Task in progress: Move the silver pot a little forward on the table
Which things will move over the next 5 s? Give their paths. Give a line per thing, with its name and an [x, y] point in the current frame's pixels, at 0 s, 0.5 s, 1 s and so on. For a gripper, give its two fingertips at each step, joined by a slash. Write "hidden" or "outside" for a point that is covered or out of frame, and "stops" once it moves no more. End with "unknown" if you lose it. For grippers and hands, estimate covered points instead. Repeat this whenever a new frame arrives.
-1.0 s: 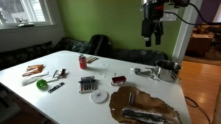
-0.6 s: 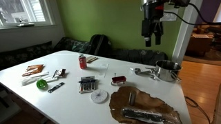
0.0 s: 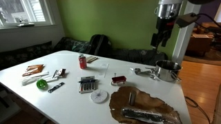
silver pot: [168, 71] [168, 71] [168, 71] [168, 71] [168, 71] [168, 71] [168, 71] [168, 72] [168, 68] [166, 62] [152, 58]
gripper: [162, 46]/[154, 52] [181, 53]/[171, 58] [179, 55]/[171, 60] [179, 62]/[171, 65] [169, 59]/[161, 62] [162, 68]/[154, 71] [161, 73]/[156, 76] [160, 75]/[159, 75] [162, 74]/[161, 75] [159, 65]/[159, 65] [145, 61]/[145, 61]

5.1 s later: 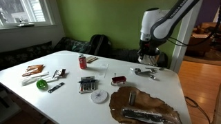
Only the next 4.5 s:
silver pot: [149, 57] [142, 57] [138, 55] [133, 53] [131, 55] [128, 58] [124, 59] [123, 62] stops
gripper: [142, 59]/[142, 59] [134, 59]/[134, 59] [131, 57]/[131, 57] [125, 52]/[124, 52] [124, 54]/[123, 54] [120, 59]/[120, 59] [117, 59]/[117, 59] [115, 62]/[114, 62] [117, 63]/[116, 63] [116, 57]/[109, 57]

